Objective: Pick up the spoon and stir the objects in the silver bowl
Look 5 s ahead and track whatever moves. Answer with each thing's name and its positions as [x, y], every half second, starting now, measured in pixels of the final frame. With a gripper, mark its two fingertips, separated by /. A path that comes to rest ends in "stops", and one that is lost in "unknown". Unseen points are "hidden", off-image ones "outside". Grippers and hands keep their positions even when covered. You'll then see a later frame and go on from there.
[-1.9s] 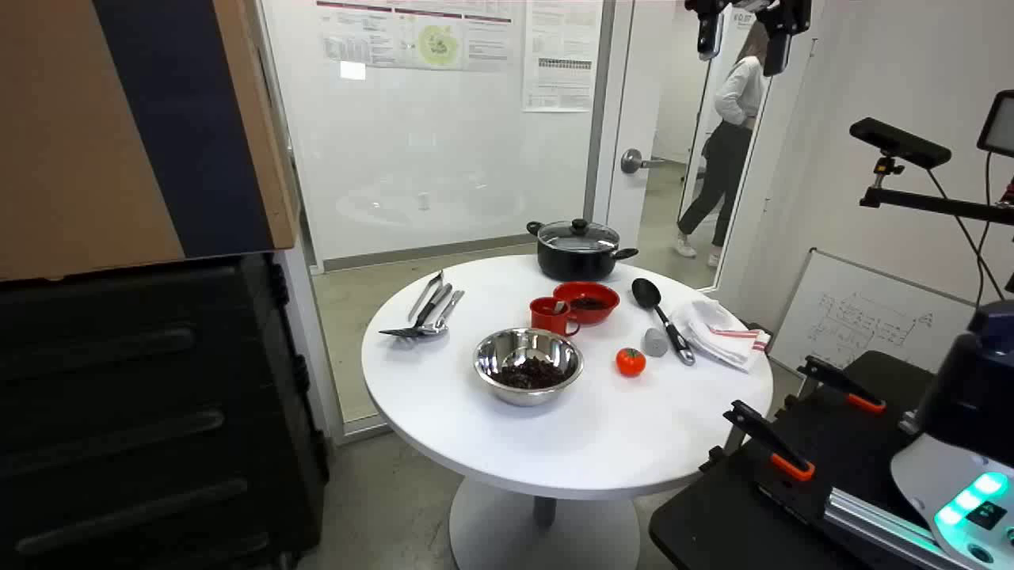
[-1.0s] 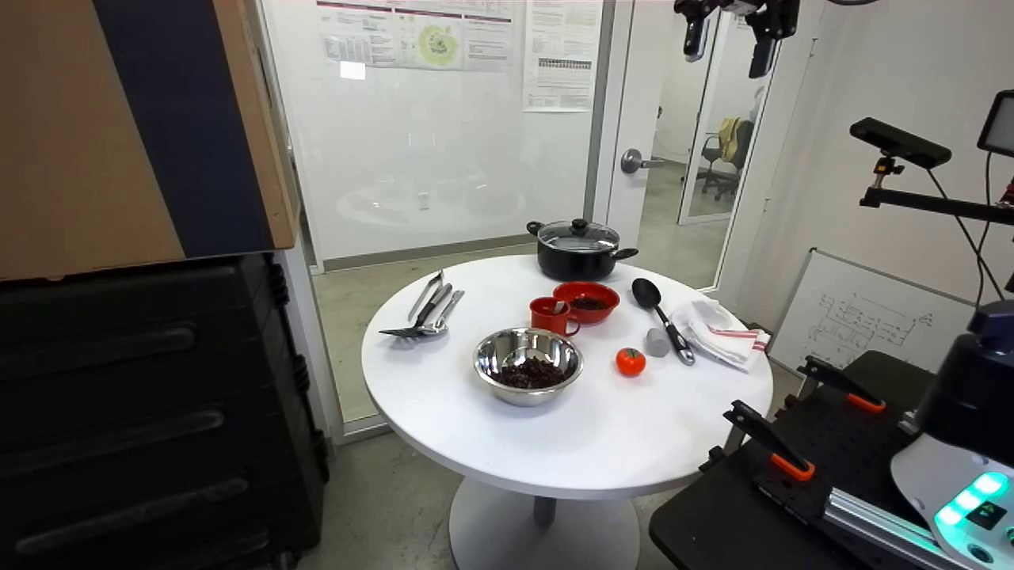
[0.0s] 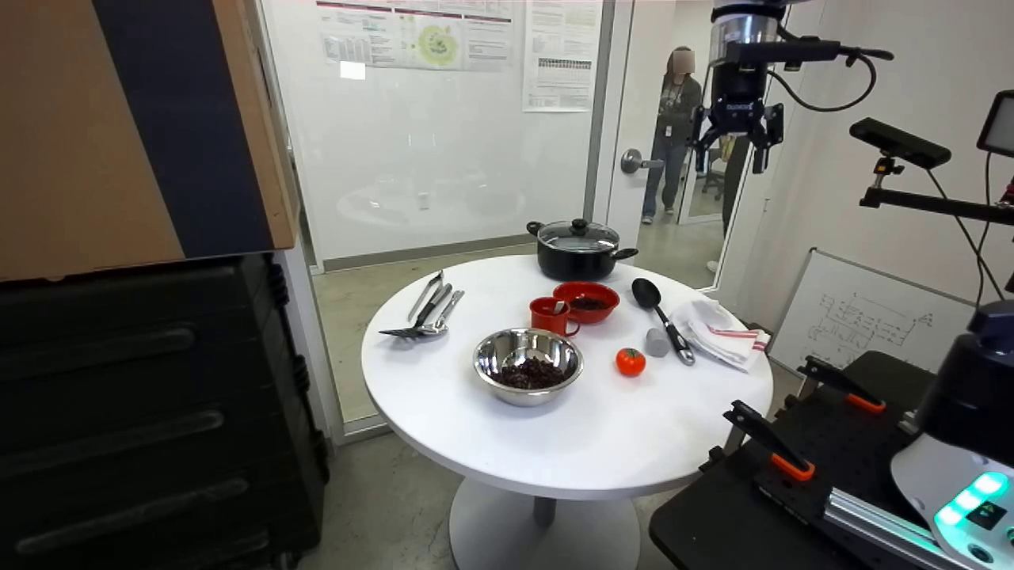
gripper: [757, 174]/[706, 177] [755, 177]/[705, 181] [750, 202]/[701, 206] [748, 249]/[702, 253] [745, 265]/[701, 271] [748, 272]/[704, 279] [755, 312]/[711, 323] [749, 333]/[706, 345] [733, 346]/[690, 354] [720, 356]/[678, 364] [713, 353]/[672, 361]

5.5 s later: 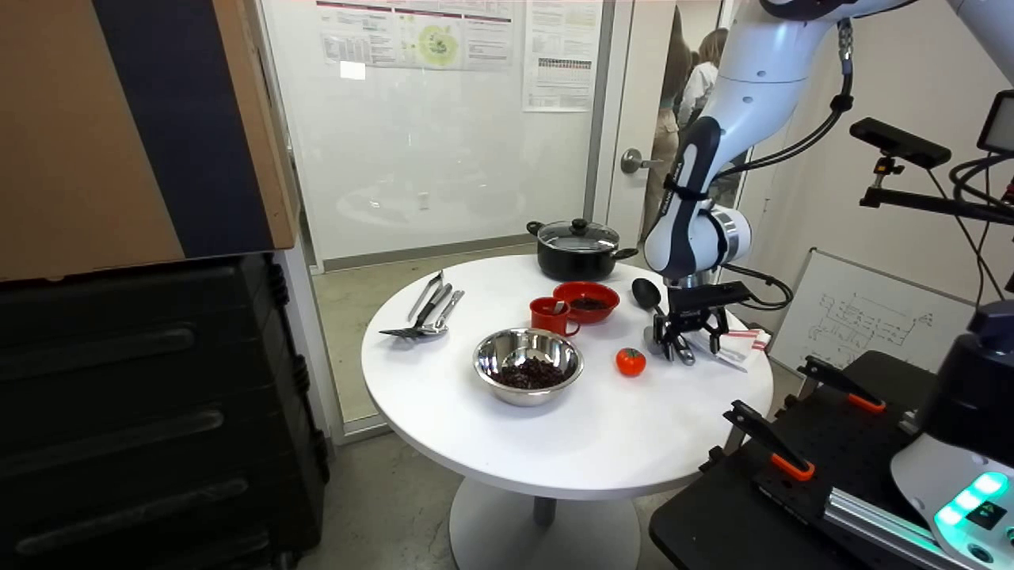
black serving spoon: [662, 320] [662, 320] [662, 320] [663, 315] [665, 309] [662, 299] [654, 284] [648, 279] [643, 282] [629, 284] [618, 292]
gripper: [712, 352]/[672, 359] [711, 351]/[671, 354] [699, 351]/[670, 352] [687, 353]/[673, 354] [687, 350]/[673, 350] [694, 322]/[679, 322] [702, 301]/[690, 305] [700, 299]/[692, 307] [700, 297]/[694, 306] [688, 290]/[686, 300] [681, 281]/[686, 290]

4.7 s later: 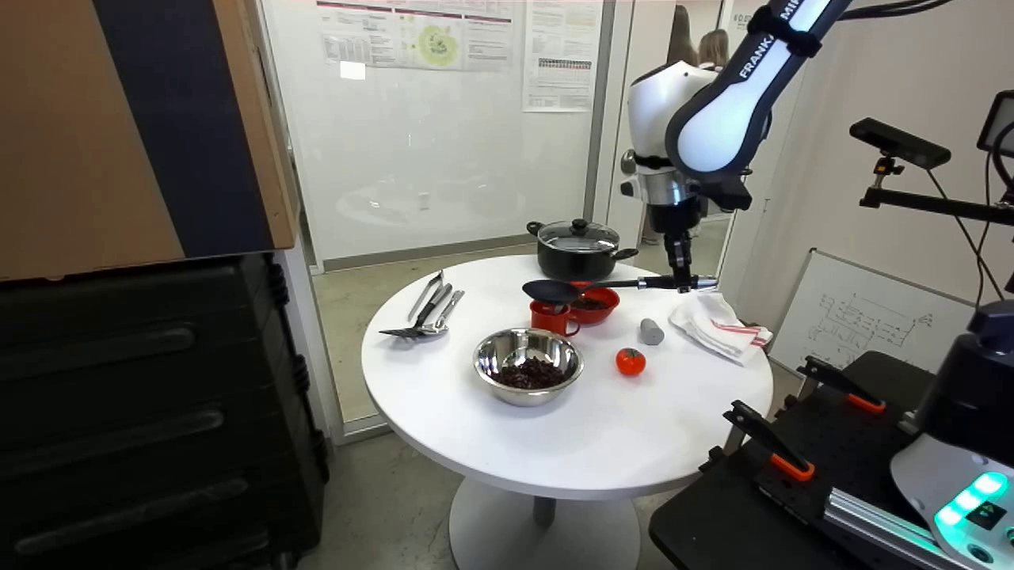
black serving spoon: [618, 287] [618, 297] [618, 304] [608, 314] [601, 319] [600, 319] [598, 314] [597, 309] [585, 310] [575, 307] [572, 299]
gripper: [681, 285]/[683, 294] [683, 276]/[690, 284] [678, 273]/[685, 280] [663, 281]/[671, 288] [648, 276]/[656, 283] [647, 274]/[656, 280] [645, 264]/[654, 272] [642, 258]/[651, 267] [626, 261]/[636, 271] [612, 260]/[621, 271] [612, 246]/[621, 258]

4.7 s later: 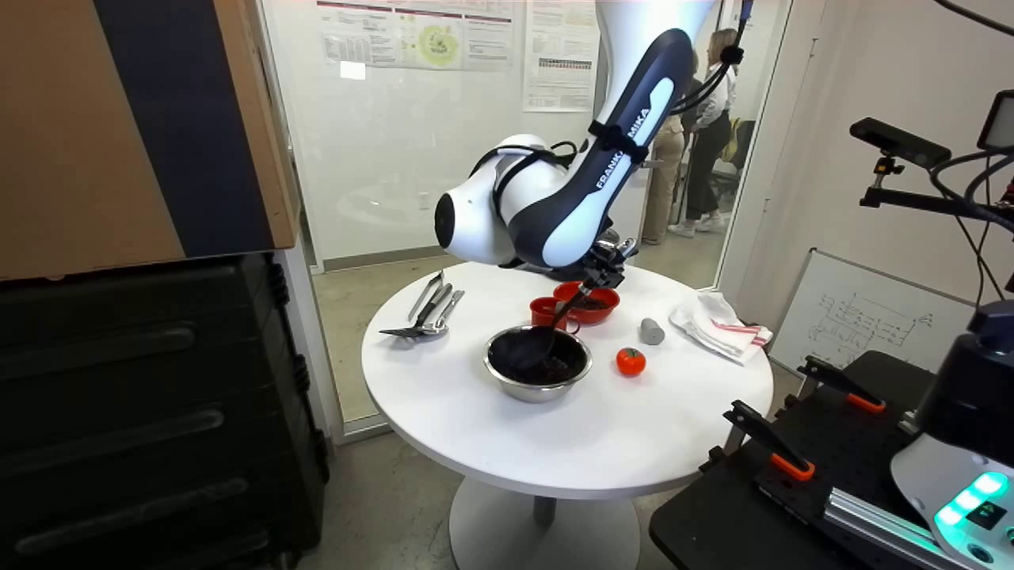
gripper: [611, 257]/[621, 268] [610, 242]/[620, 255] [605, 235]/[616, 247] [613, 252]/[626, 264] [607, 263]/[620, 275] [600, 259]/[613, 271] [603, 258]/[616, 270] [609, 249]/[621, 260] [609, 254]/[622, 266] [602, 260]/[616, 271] [597, 256]/[610, 268]

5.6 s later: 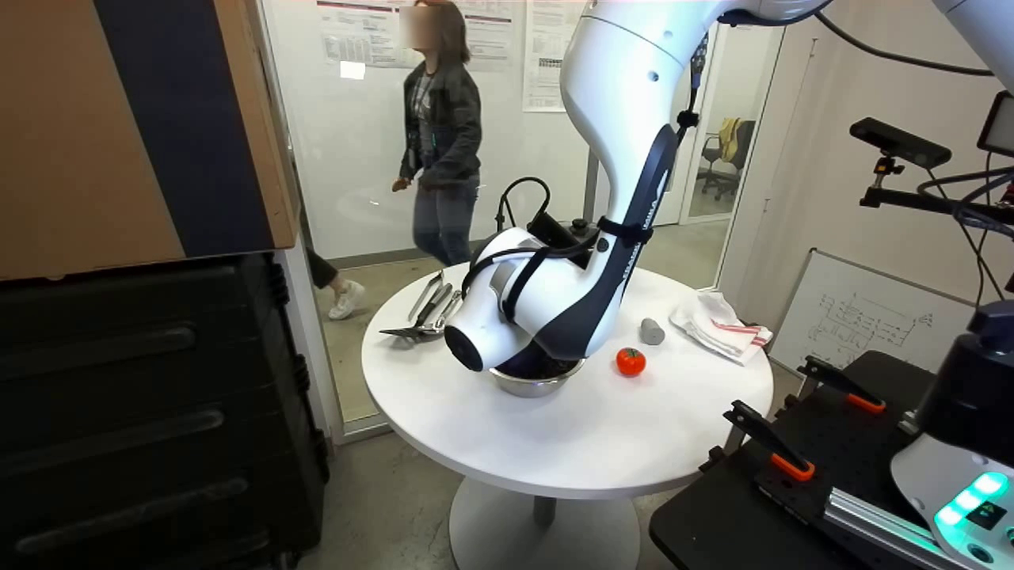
gripper: [594, 251]/[607, 263] [590, 239]/[604, 250] [586, 238]/[600, 248] [587, 233]/[603, 242] [586, 238]/[604, 246] stops

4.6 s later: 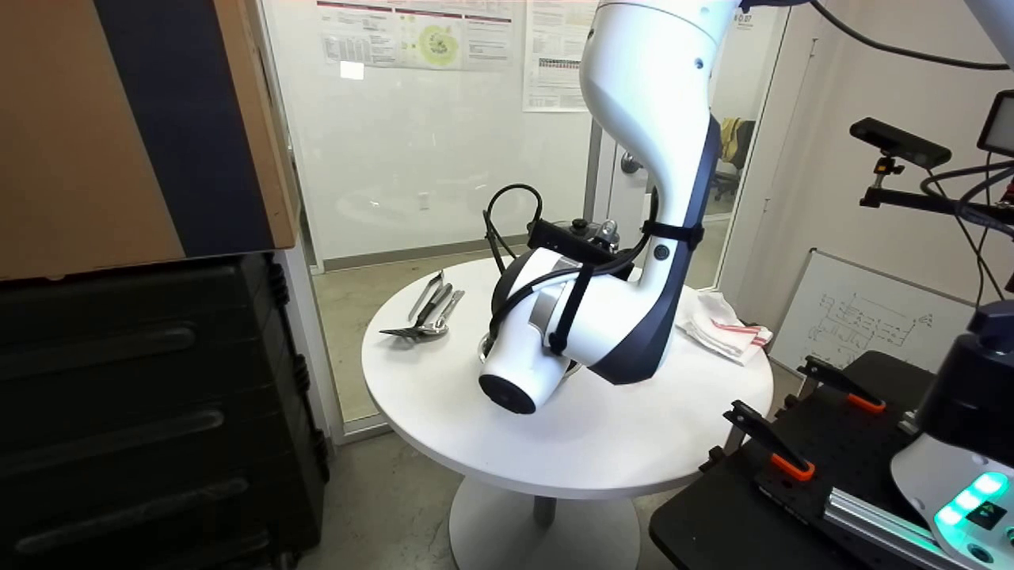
silver bowl with dark pieces: [531, 356] [531, 356] [530, 359] [529, 362] [529, 363] [529, 363] [528, 364] [522, 369] stops
gripper: [589, 241]/[605, 250] [583, 246]/[601, 254] [580, 249]/[597, 258] [576, 251]/[592, 260] [579, 247]/[594, 257] [584, 239]/[599, 250] [585, 246]/[600, 255] [579, 262]/[594, 272] [578, 262]/[593, 272] [587, 253]/[601, 263] [590, 260]/[605, 270]

